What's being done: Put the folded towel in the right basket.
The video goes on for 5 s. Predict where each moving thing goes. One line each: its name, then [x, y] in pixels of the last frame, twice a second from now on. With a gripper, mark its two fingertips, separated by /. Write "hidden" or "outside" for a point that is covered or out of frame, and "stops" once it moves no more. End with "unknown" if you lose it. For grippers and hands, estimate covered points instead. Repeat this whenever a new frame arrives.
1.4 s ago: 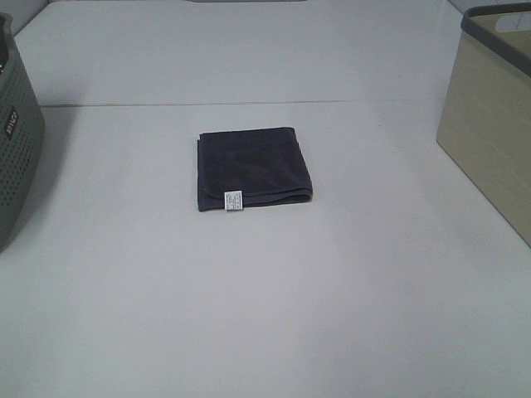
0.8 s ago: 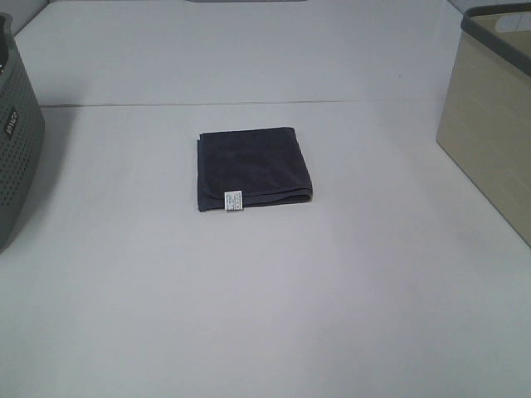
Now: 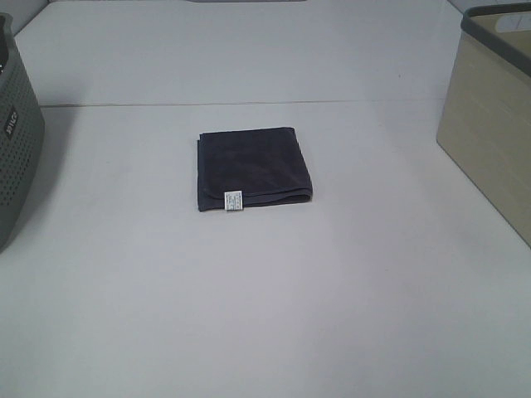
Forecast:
dark folded towel: [253, 168] [253, 168] [253, 168] [253, 168] [253, 168] [253, 168] [253, 168] [253, 168] [253, 168] [241, 171] [224, 178]
black robot gripper: outside outside outside outside outside outside outside [297, 127]/[340, 147] [277, 133]/[319, 152] [254, 149]/[282, 162] [253, 172]/[256, 173]

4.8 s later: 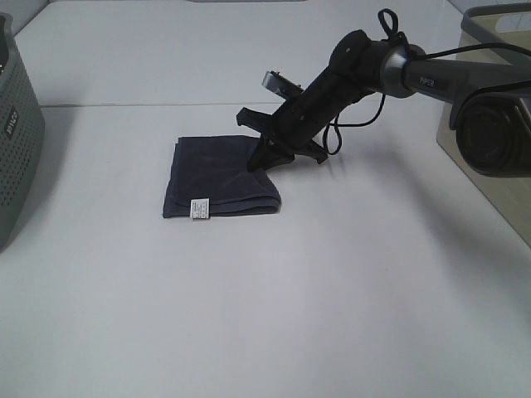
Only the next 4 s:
dark folded towel: [221, 177] [308, 113] [448, 3] hidden hidden hidden hidden hidden hidden

